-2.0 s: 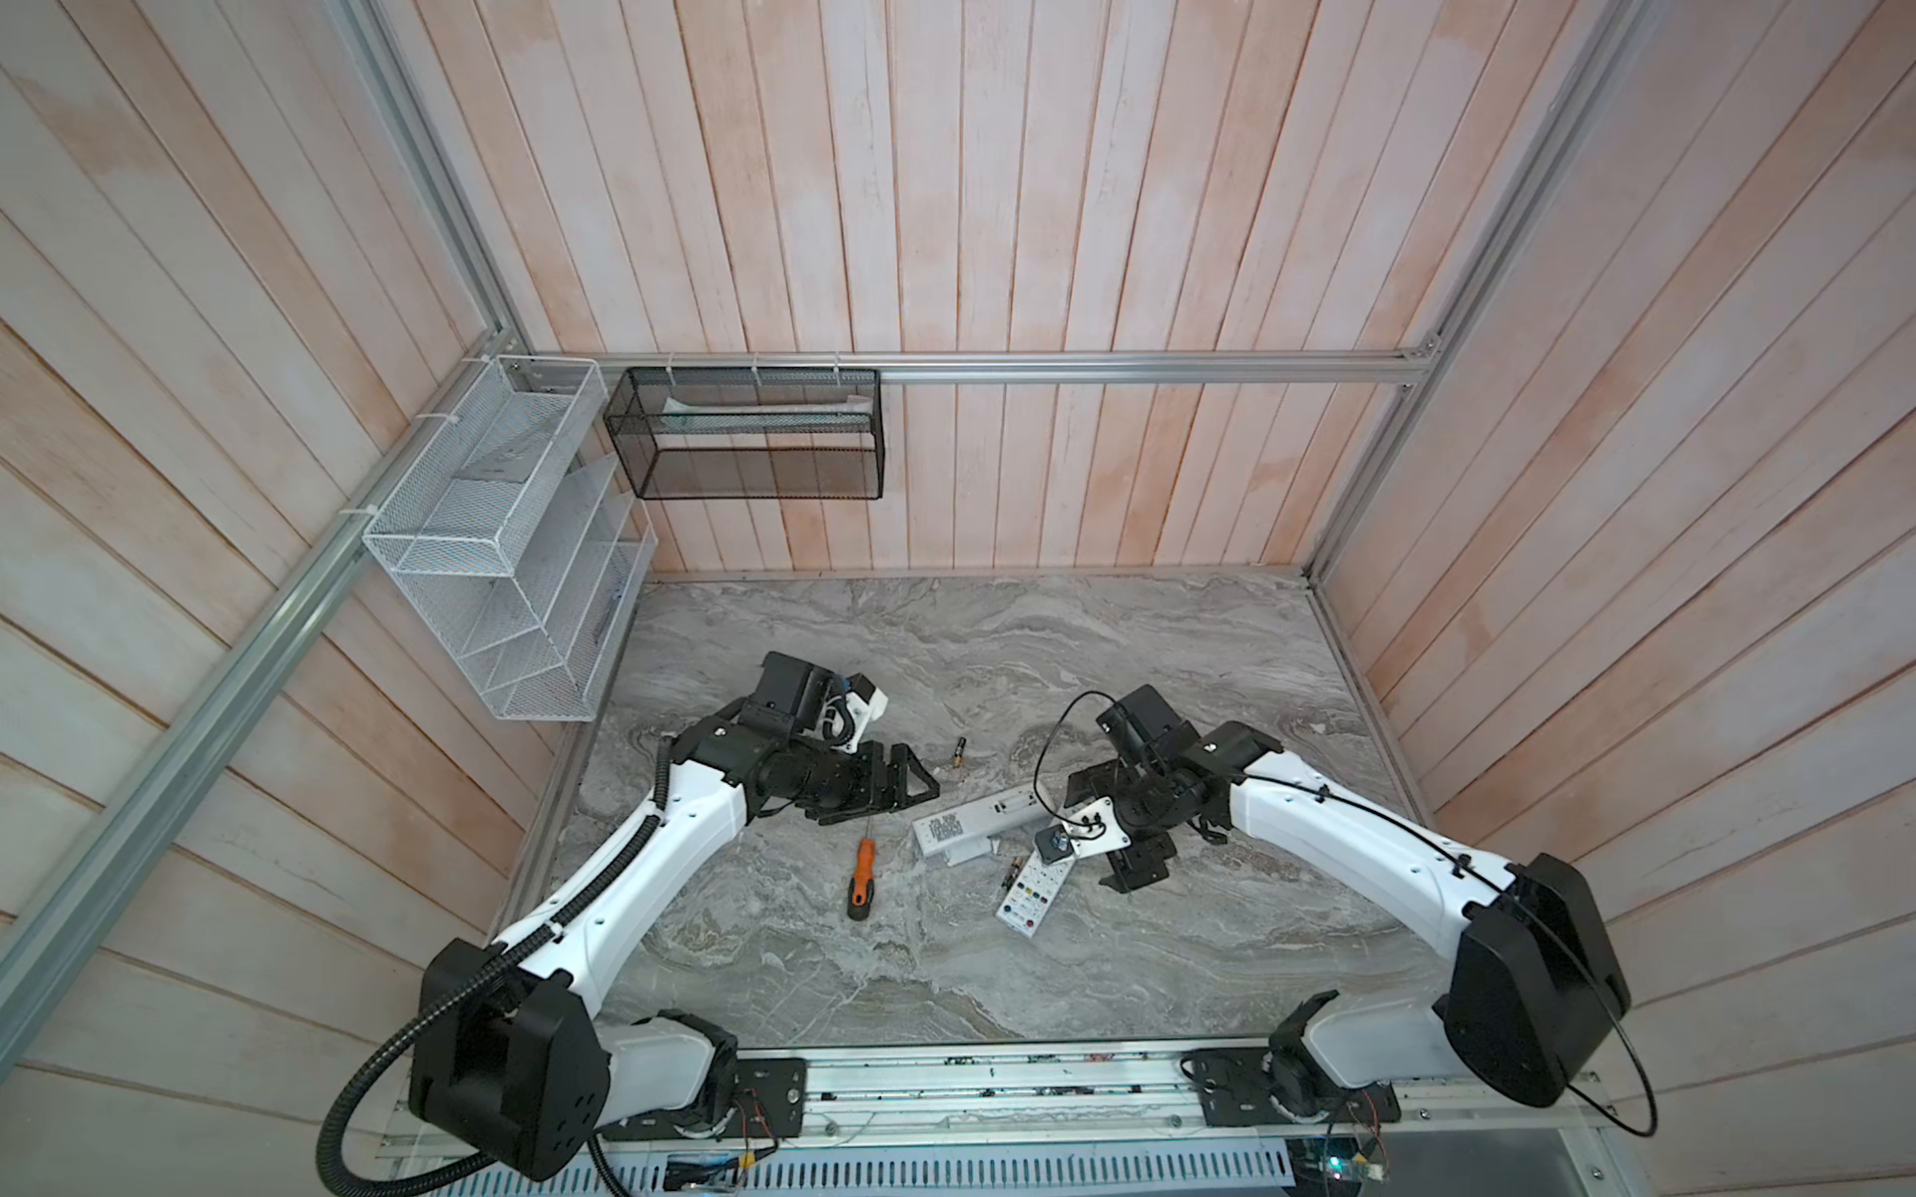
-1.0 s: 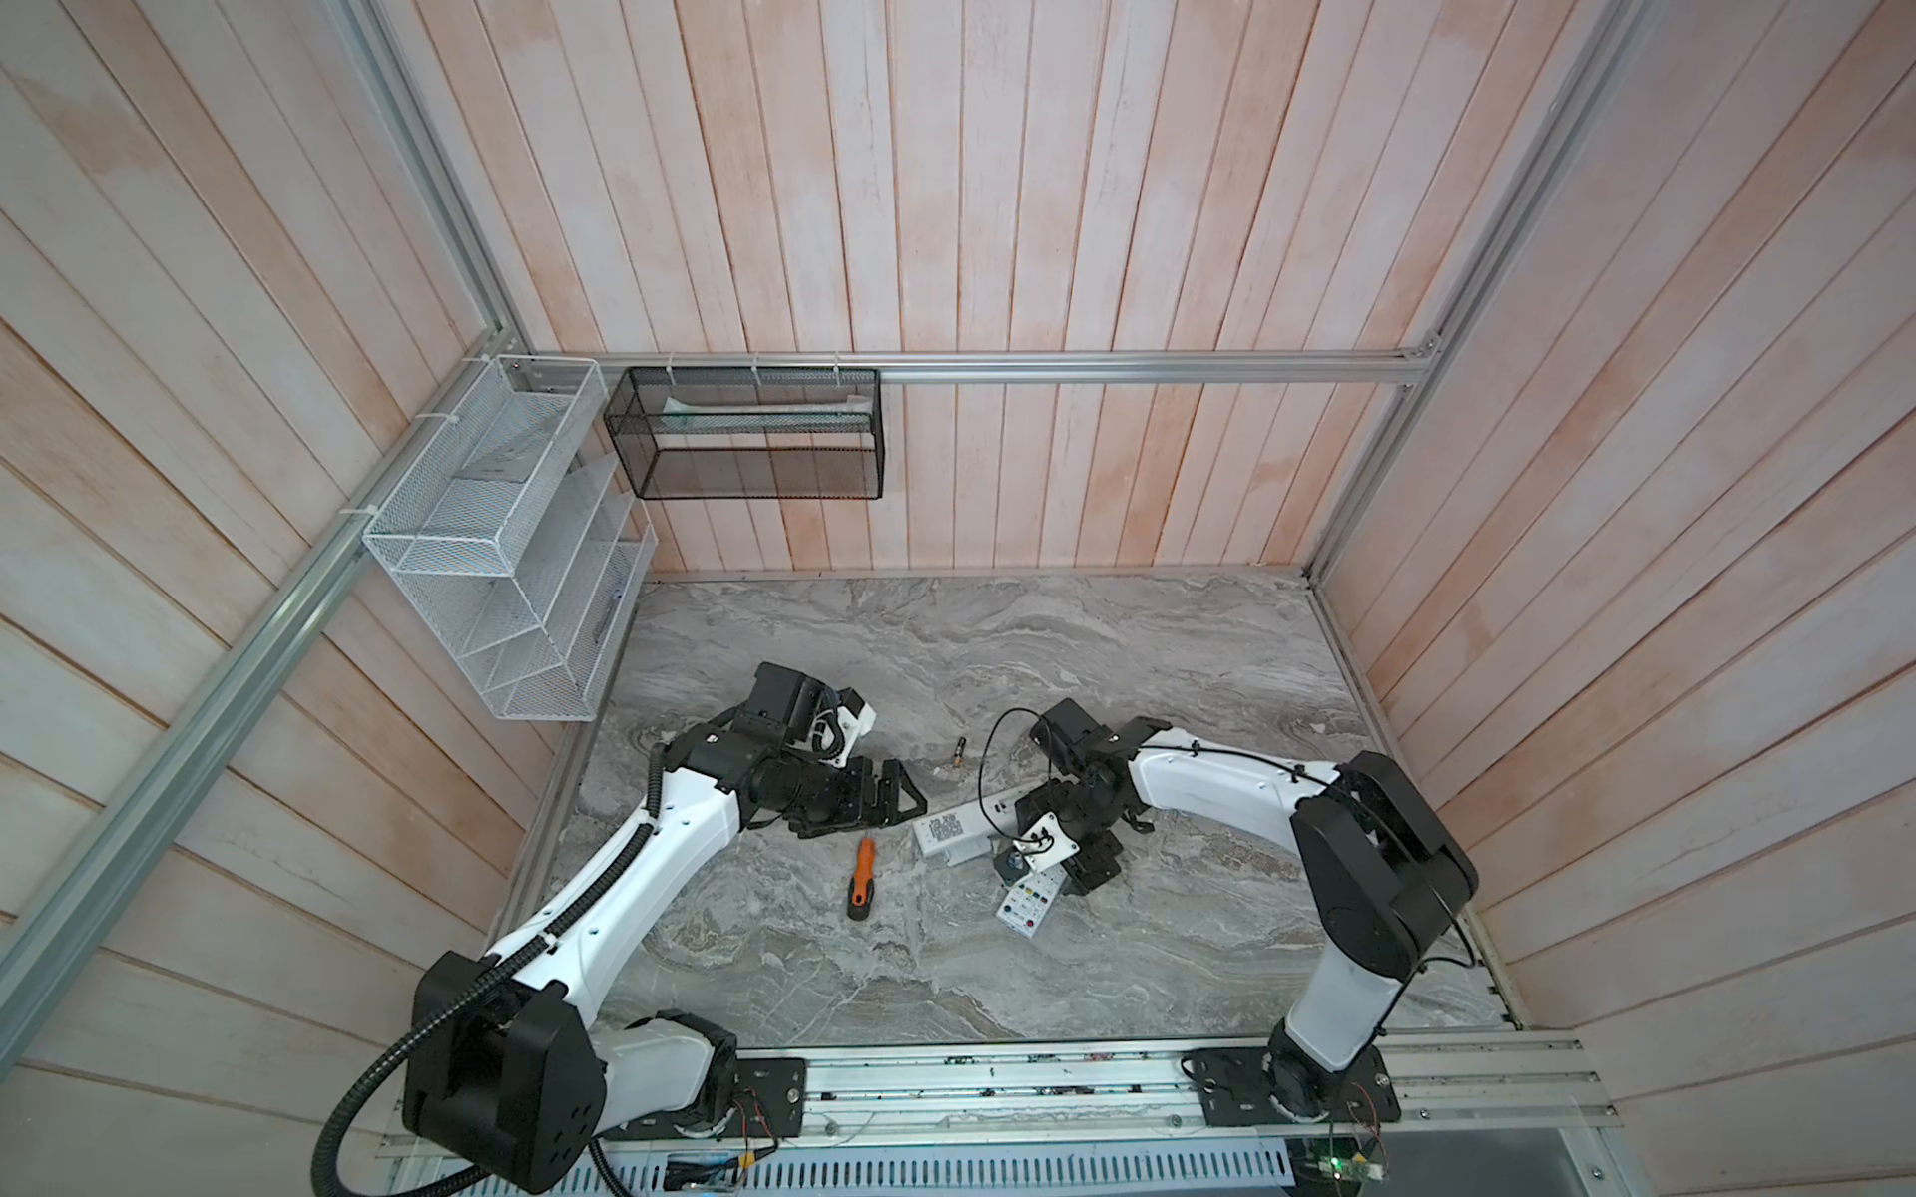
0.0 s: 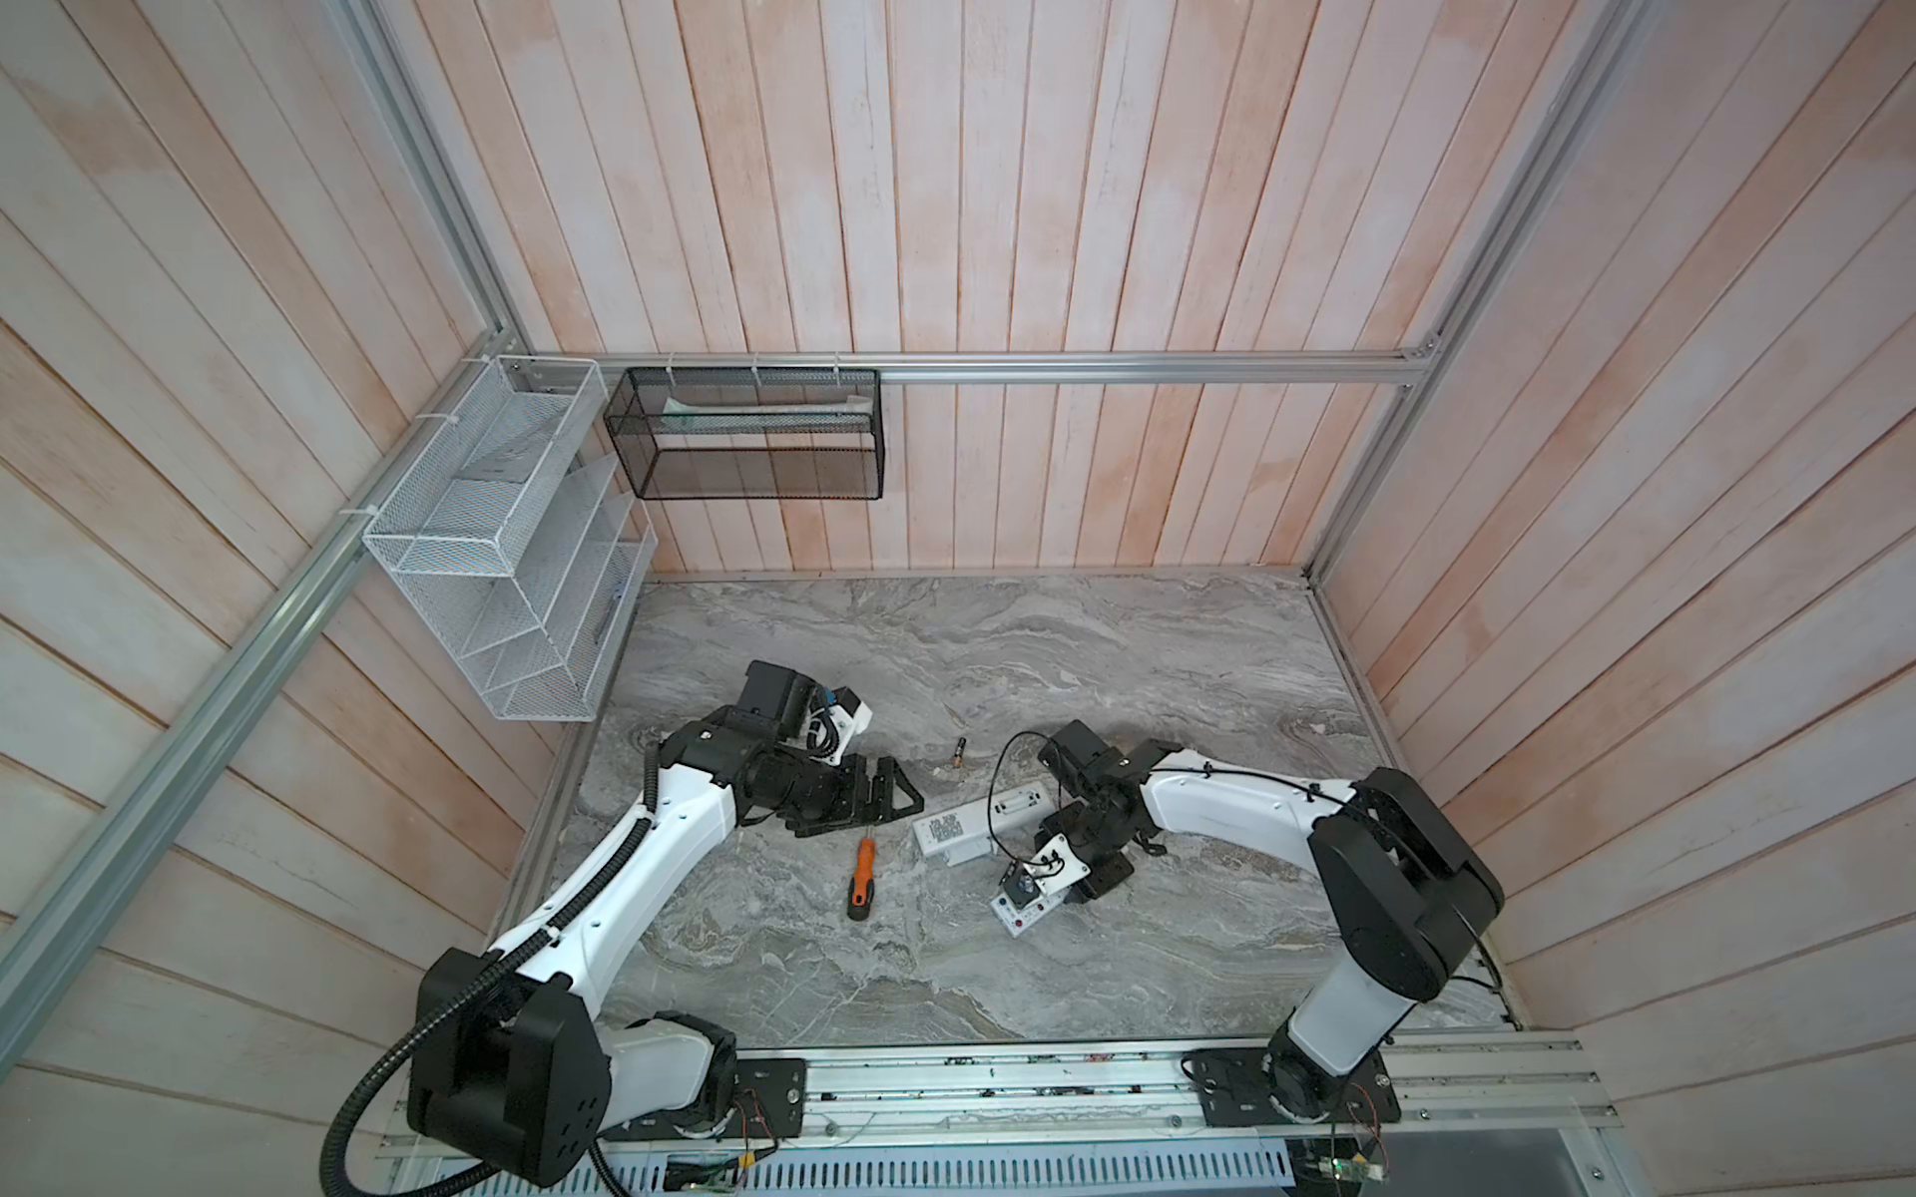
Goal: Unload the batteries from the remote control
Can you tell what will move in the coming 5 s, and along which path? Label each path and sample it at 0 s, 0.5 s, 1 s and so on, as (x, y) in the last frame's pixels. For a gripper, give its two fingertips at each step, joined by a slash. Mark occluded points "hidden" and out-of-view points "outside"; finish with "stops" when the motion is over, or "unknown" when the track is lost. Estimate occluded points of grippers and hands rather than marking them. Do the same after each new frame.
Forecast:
white remote control: (1039, 880) (1022, 844) (1005, 808) (988, 772) (988, 767) (989, 744) (1000, 718) (1010, 694) (1022, 689) (1024, 688) (1047, 667)
robot's left gripper: (861, 818)/(921, 806) (857, 809)/(917, 795) (909, 759)/(948, 725) (951, 769)/(976, 747) (958, 759)/(966, 753) (958, 741)/(966, 736) (950, 706)/(956, 701) (960, 678)/(962, 671) (963, 678)/(965, 670) (965, 680)/(967, 668) (954, 709)/(962, 659)
robot's right gripper: (1067, 900)/(1043, 868) (1042, 873)/(1026, 835) (1000, 801)/(1008, 761) (992, 797)/(1003, 756) (992, 796)/(1003, 755) (996, 765)/(1040, 691) (1101, 653)/(1127, 691) (1096, 695)/(1099, 720) (1086, 685)/(1086, 703) (1076, 687)/(1075, 696) (1094, 680)/(1098, 679)

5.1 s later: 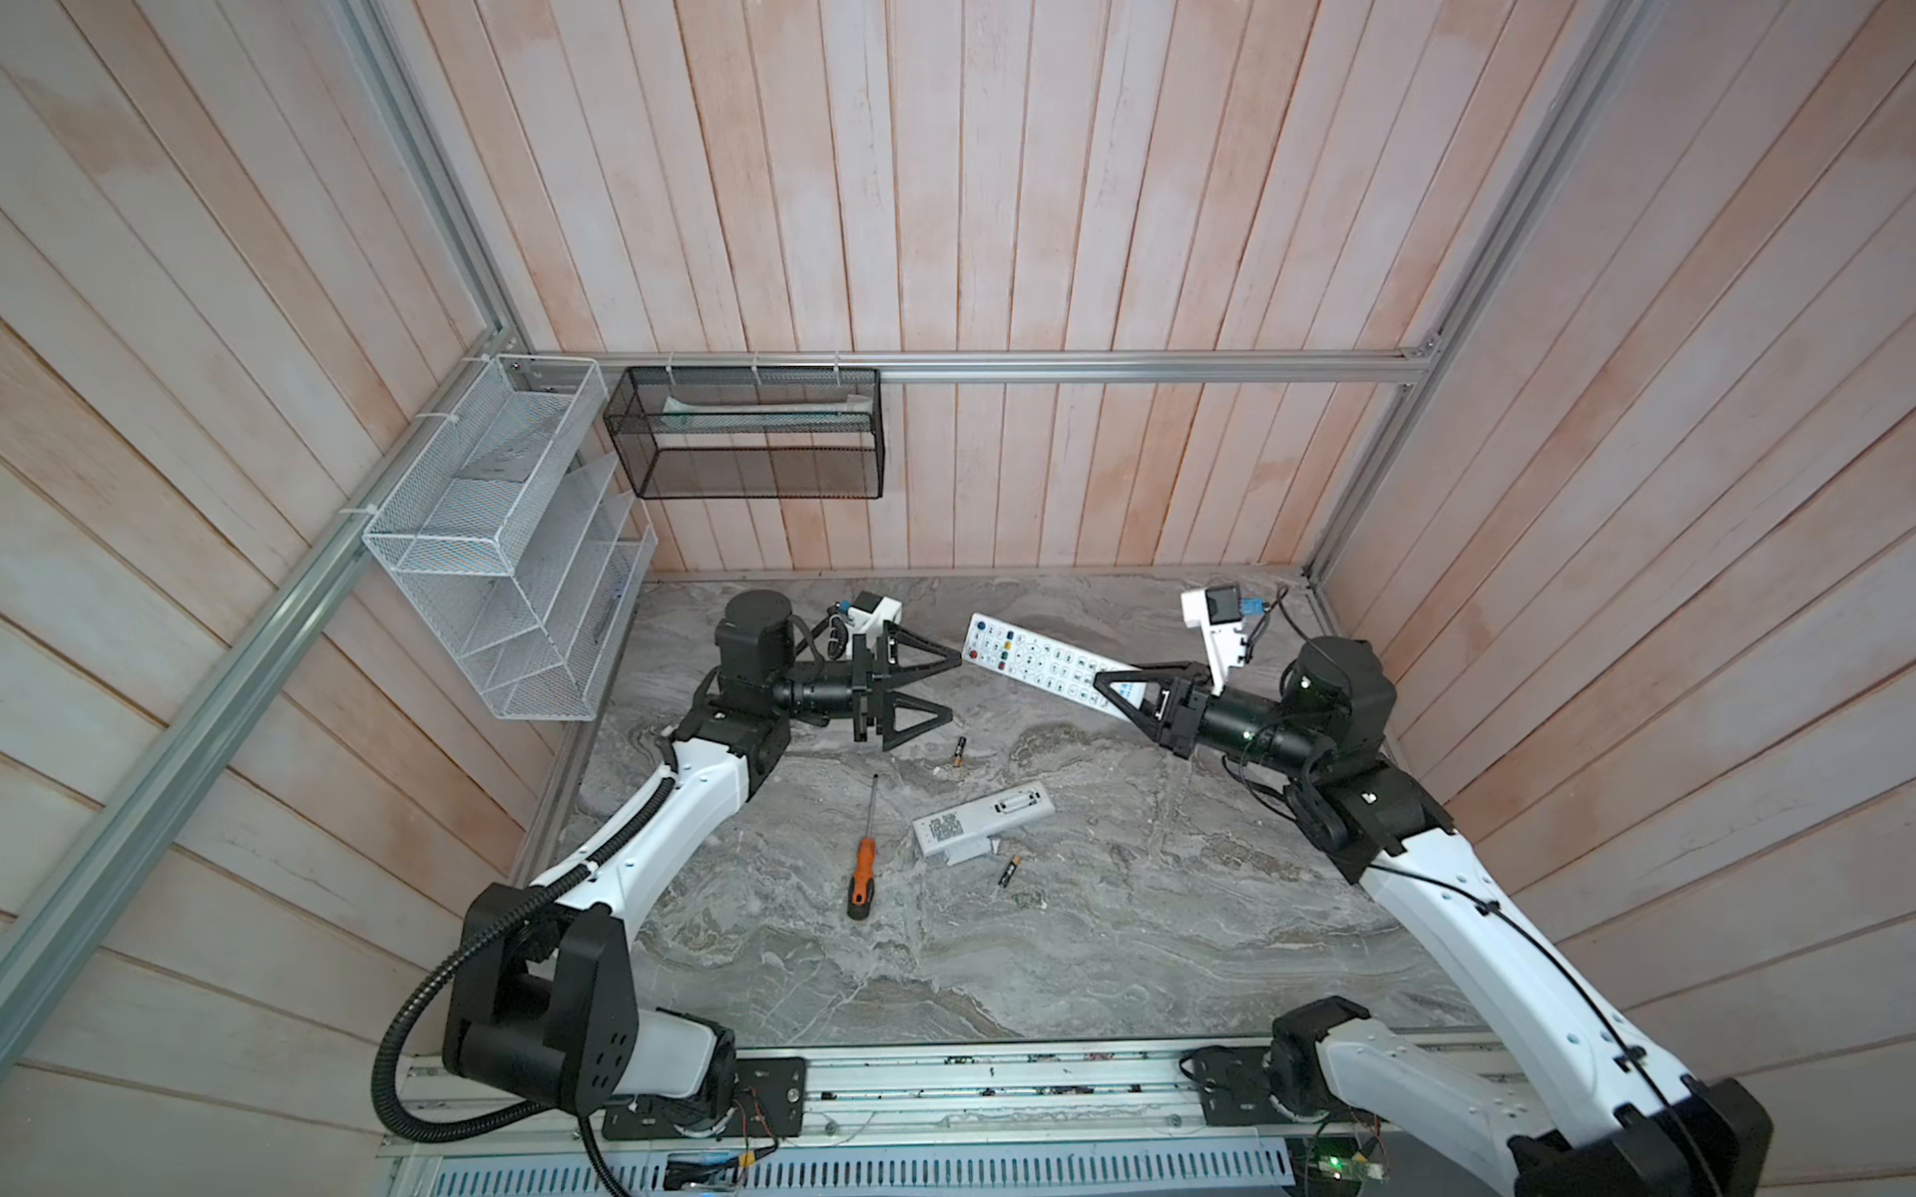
white remote control: (1051, 664) (1019, 701) (1005, 706) (982, 719) (972, 701) (963, 684) (954, 670) (947, 658) (944, 653) (961, 662) (1018, 713)
white battery cover: hidden hidden (1033, 731) (1012, 745) (1005, 725) (998, 706) (992, 692) (987, 681) (986, 677) (1004, 684) (1063, 721)
robot's left gripper: (952, 712)/(960, 661) (946, 731)/(956, 666) (948, 727)/(957, 657) (952, 706)/(957, 671) (955, 687)/(957, 676) (926, 640)/(926, 629) (908, 634)/(907, 625) (905, 626)/(904, 618) (906, 625)/(904, 617) (913, 660)/(909, 618) (944, 758)/(949, 706)
robot's right gripper: (1096, 679)/(1102, 674) (1040, 722)/(1049, 702) (1021, 739)/(1023, 723) (1008, 752)/(1009, 735) (1003, 762)/(1006, 722) (1003, 725)/(1078, 666) (1046, 642)/(1054, 673) (1002, 666)/(1003, 688) (990, 670)/(989, 681) (1014, 668)/(1014, 676) (1072, 718)/(1070, 725)

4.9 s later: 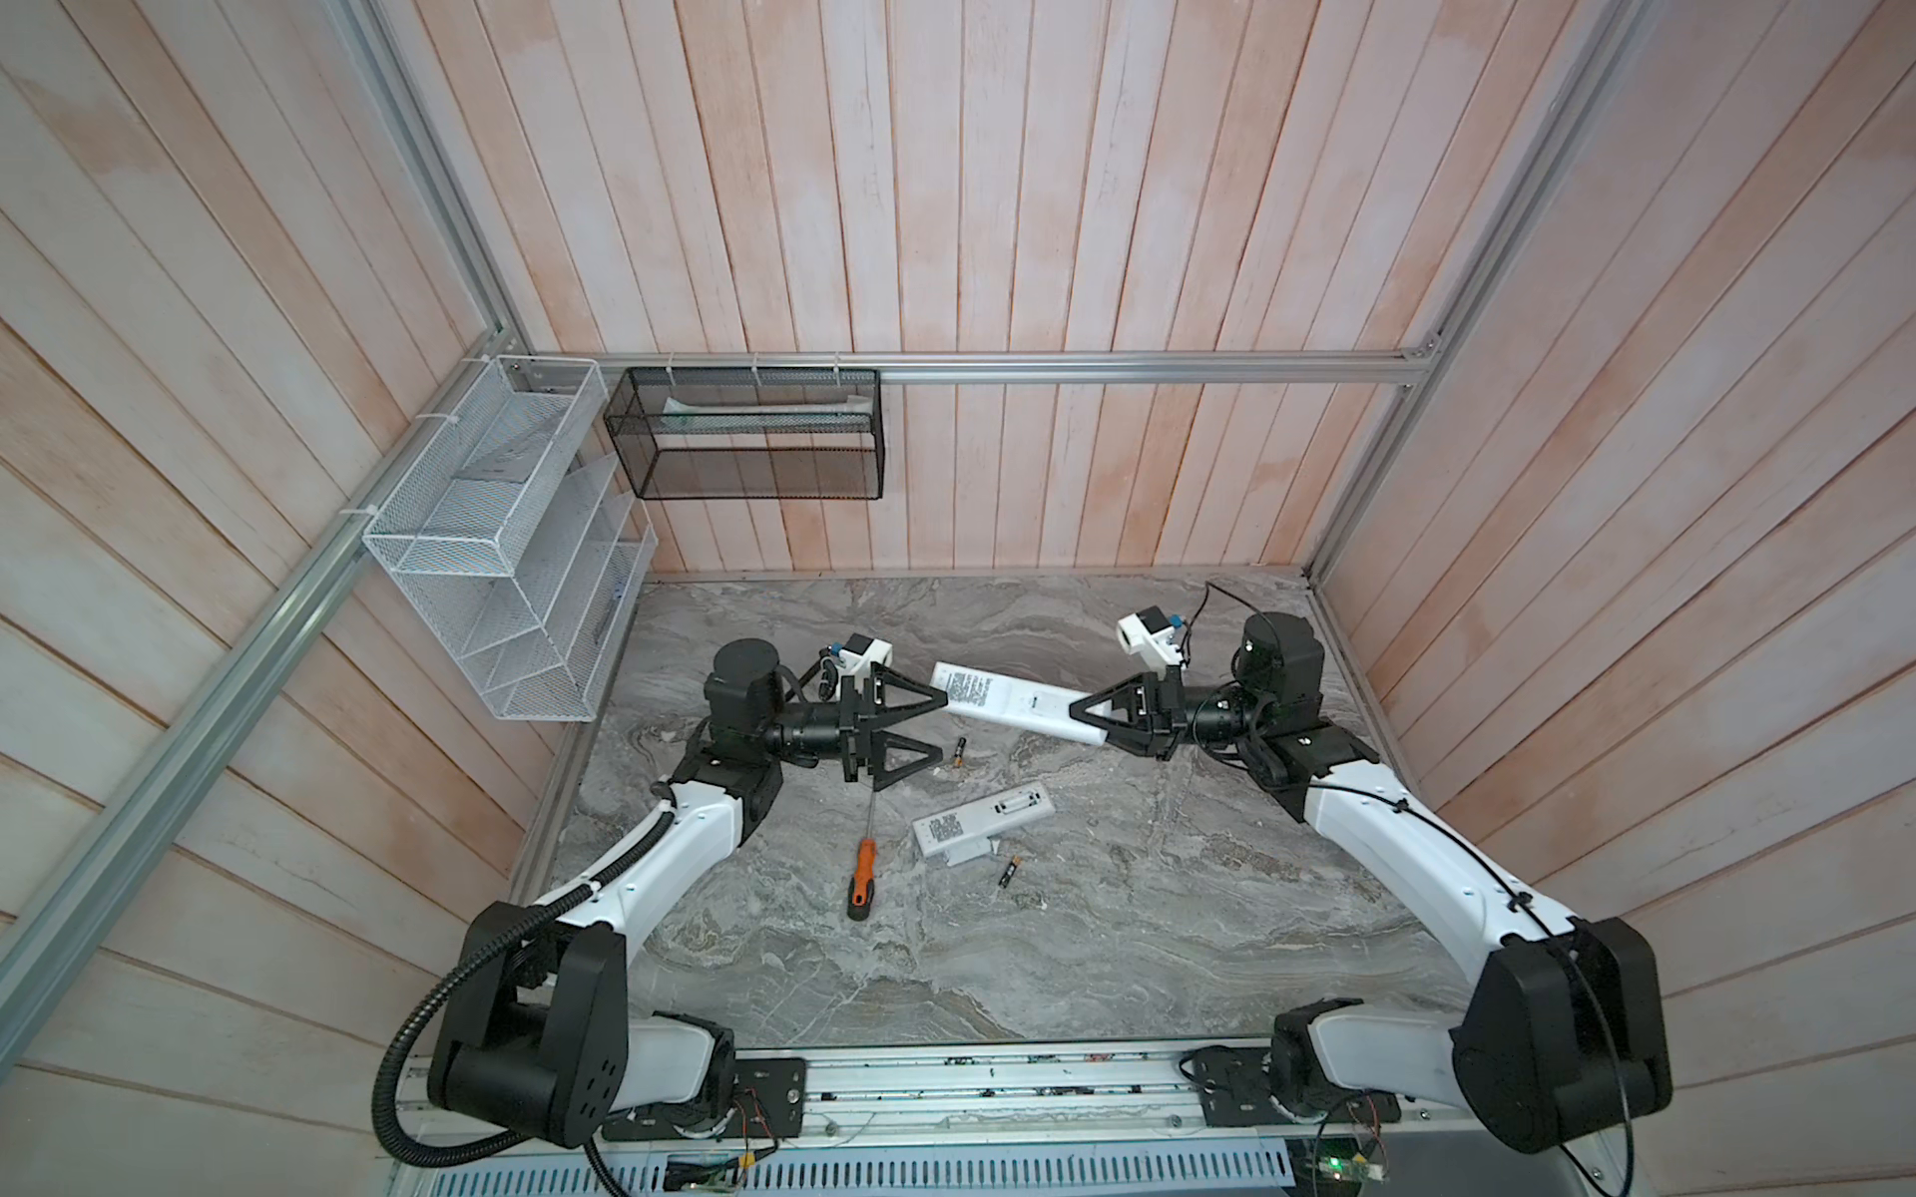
white remote control: (1021, 703) (1004, 754) (998, 769) (997, 772) (991, 772) (988, 769) stops
white battery cover: (1066, 712) (1052, 756) (1046, 769) (1045, 772) (1039, 775) (1033, 772) stops
robot's left gripper: (941, 751)/(946, 700) (953, 775)/(960, 726) (956, 775)/(960, 747) stops
robot's right gripper: (1072, 711)/(1071, 718) (1055, 768)/(1053, 776) (1053, 771)/(1051, 779) (1054, 773)/(1052, 781) (1035, 730)/(1059, 757) (1009, 741)/(1048, 768) (994, 749)/(1043, 772) stops

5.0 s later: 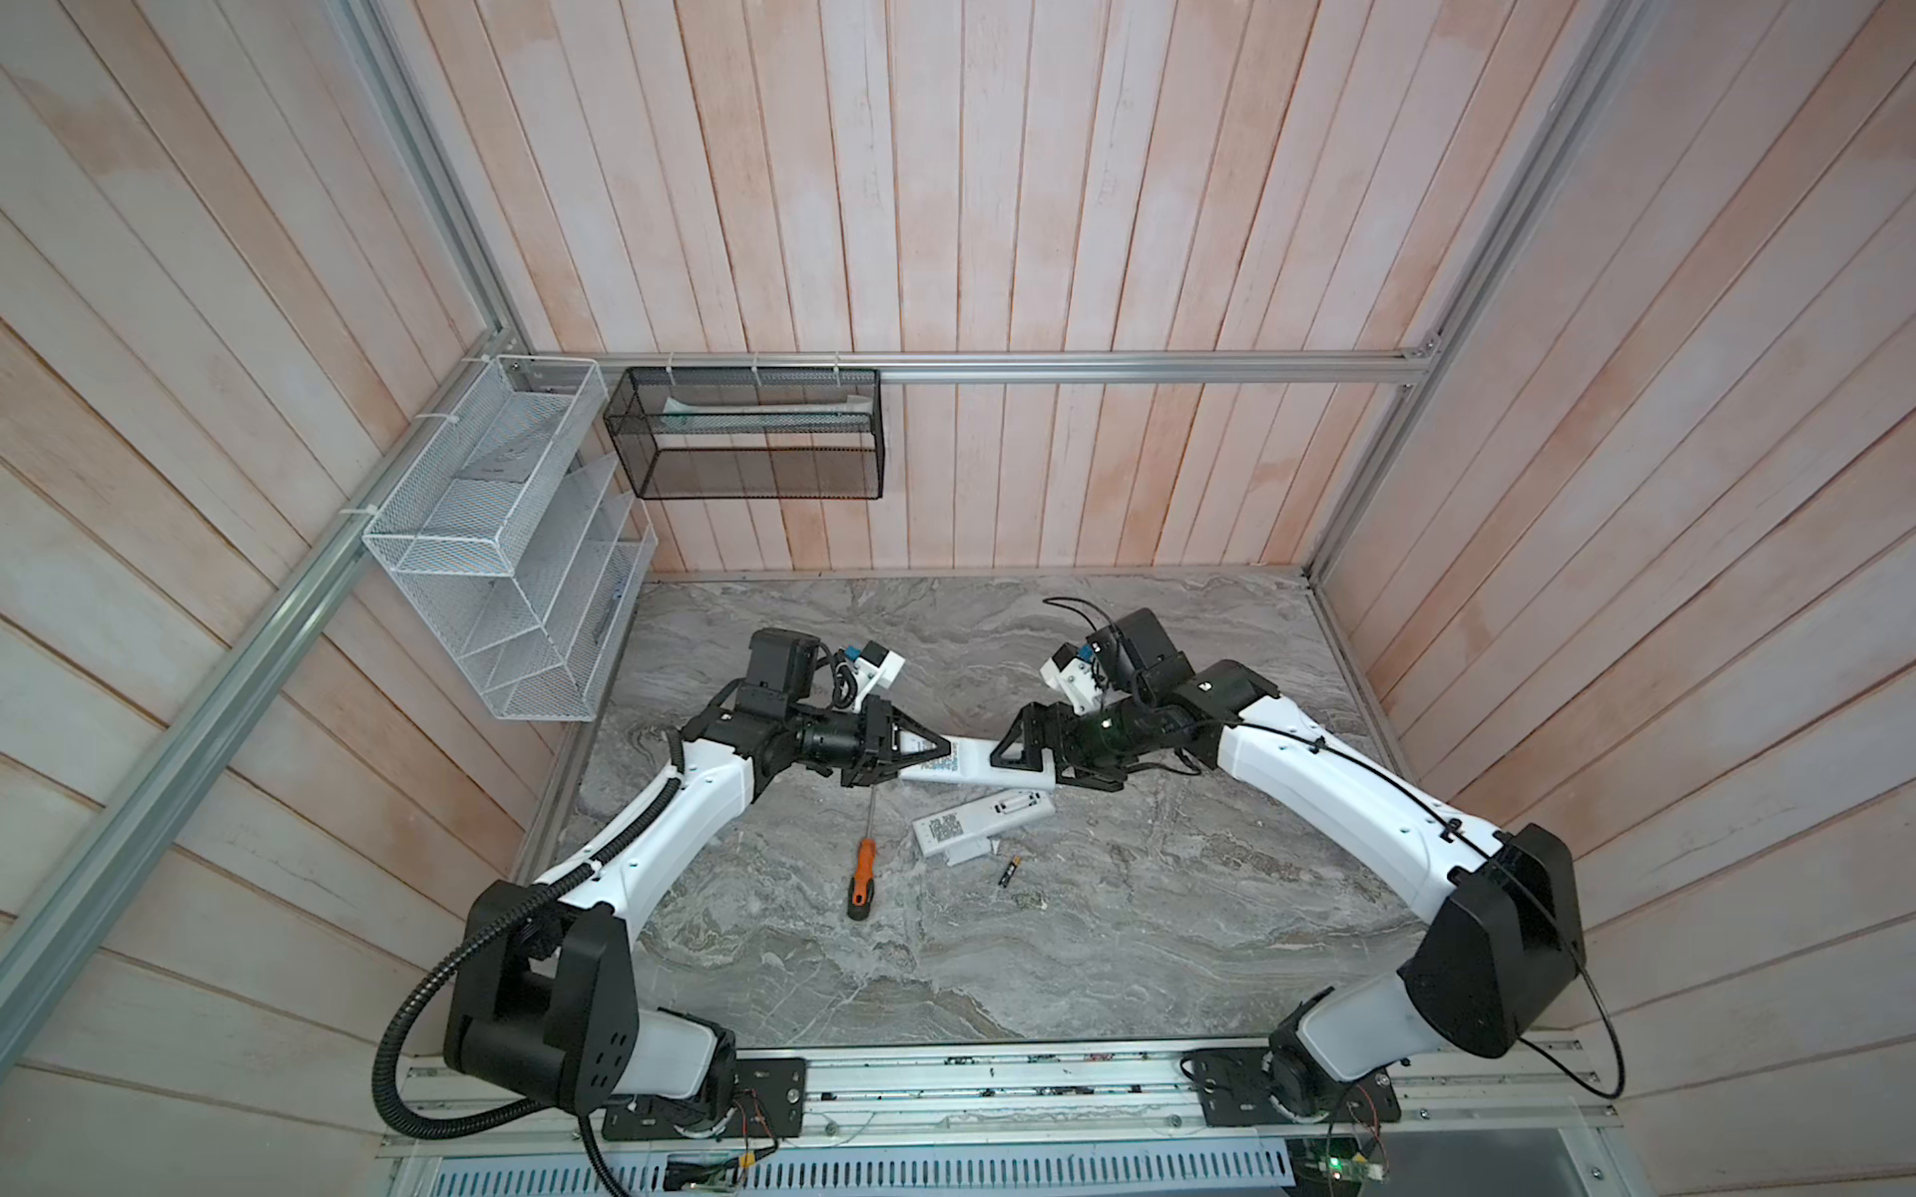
white remote control: (976, 763) (976, 763) (974, 765) (972, 768) (971, 771) (969, 772) (968, 772) (965, 773) (954, 779) stops
white battery cover: (1021, 766) (1021, 766) (1018, 771) (1017, 774) (1016, 777) (1014, 778) (1011, 778) (1010, 780) (1012, 789) (1015, 799) (1050, 849)
robot's right gripper: (993, 760)/(1048, 776) (994, 759)/(1050, 776) (998, 758)/(1056, 772) (1008, 758)/(1068, 772) (987, 761)/(1043, 775) (987, 769)/(1043, 785) (986, 767)/(1044, 782) (989, 767)/(1054, 778) (1003, 770)/(1073, 776) (1013, 793)/(1083, 799) (1035, 810)/(1103, 823)

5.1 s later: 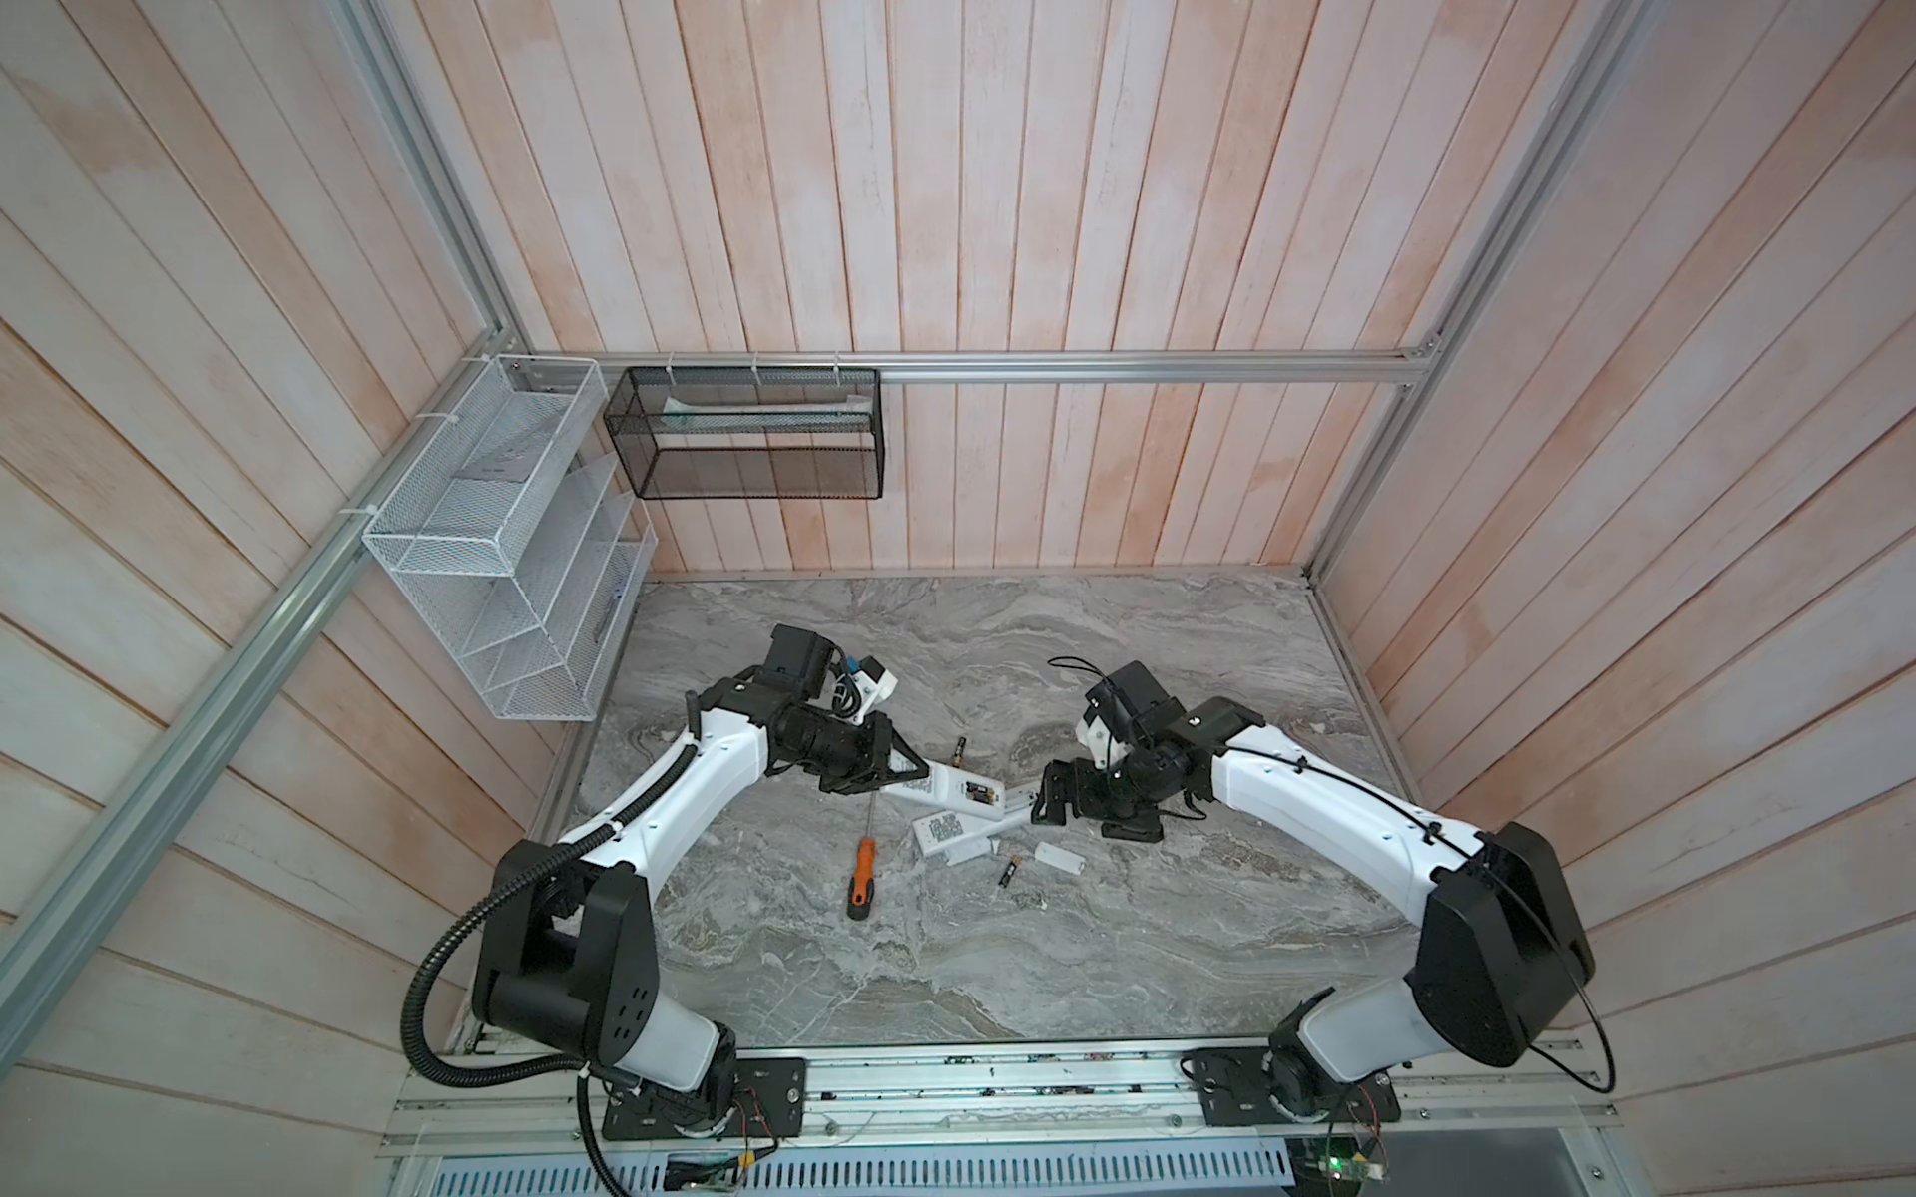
white remote control: (943, 784) (923, 782) (909, 779) (919, 790) (958, 883) (961, 922) stops
robot's left gripper: (917, 777)/(926, 774) (897, 775)/(905, 770) (875, 774)/(882, 768) (887, 787)/(893, 781) (927, 869)/(934, 864) (932, 908)/(940, 904) (938, 912)/(946, 907) (923, 925)/(946, 910) (899, 934)/(938, 912) (873, 903)/(922, 882) (836, 875)/(893, 864)
robot's right gripper: (1034, 818)/(1100, 832) (1011, 813)/(1065, 828) (989, 780)/(1033, 794) (999, 779)/(1044, 793) (1058, 769)/(1105, 791) (1055, 782)/(1103, 805) stops

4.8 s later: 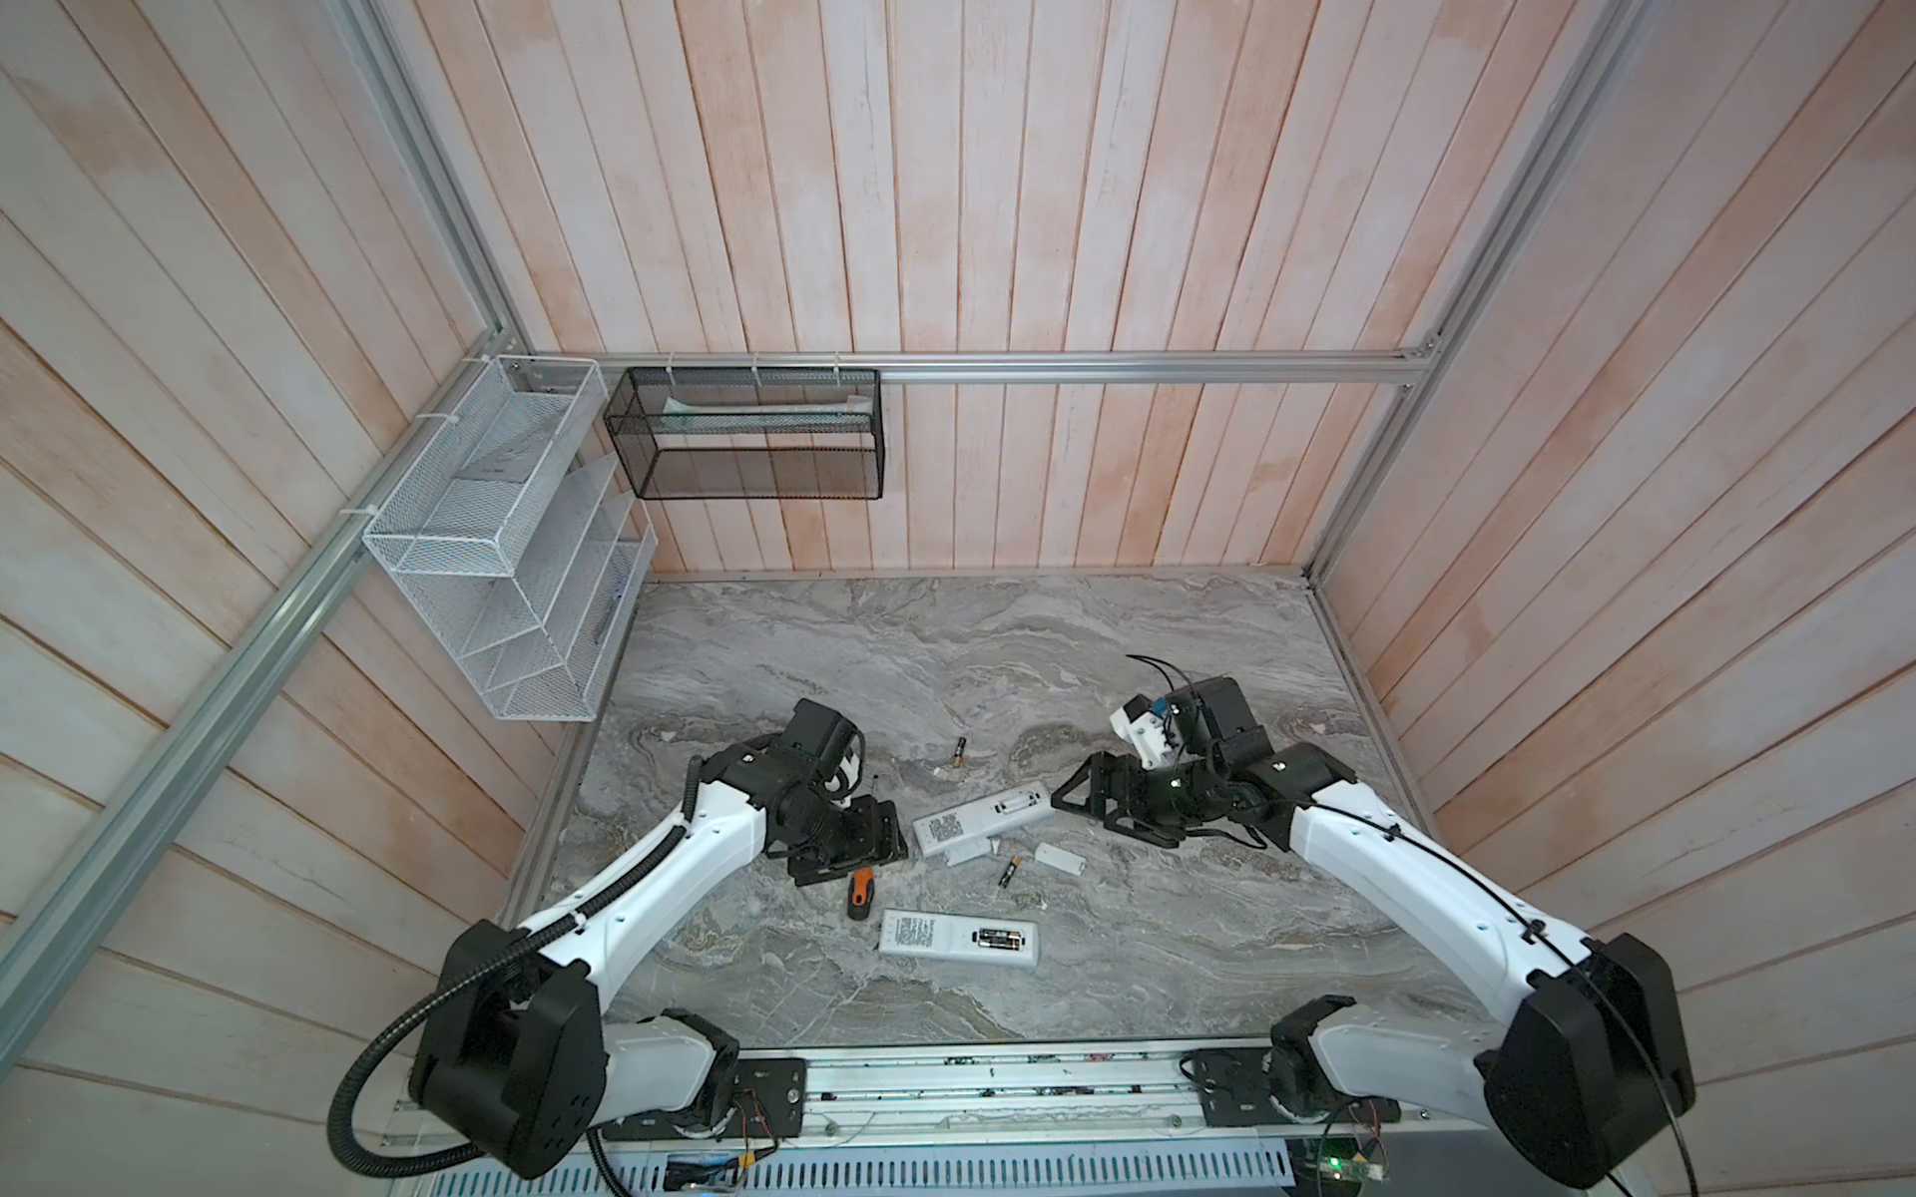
orange-handled screwdriver: (862, 859) (862, 859) (872, 824) (887, 774) (937, 708) (977, 702) (1011, 684) (1044, 664) (1043, 700) (1024, 732) (1021, 739)
robot's left gripper: (848, 871)/(905, 855) (838, 872)/(888, 867) (861, 865)/(877, 864) (887, 767)/(898, 761) (965, 707)/(969, 694) (988, 699)/(992, 687) (993, 696)/(998, 684) (951, 705)/(977, 657) (944, 689)/(953, 644) (953, 681)/(958, 642) (961, 684)/(963, 662)
robot's right gripper: (1054, 800)/(1103, 822) (1053, 797)/(1102, 819) (1057, 799)/(1107, 821) (1050, 744)/(1094, 763) (992, 701)/(1024, 711) (981, 699)/(1006, 708) (976, 707)/(992, 711) (1029, 691)/(1042, 696) (1052, 724)/(1054, 730) (1037, 757)/(1035, 764) (1033, 760)/(1032, 768)

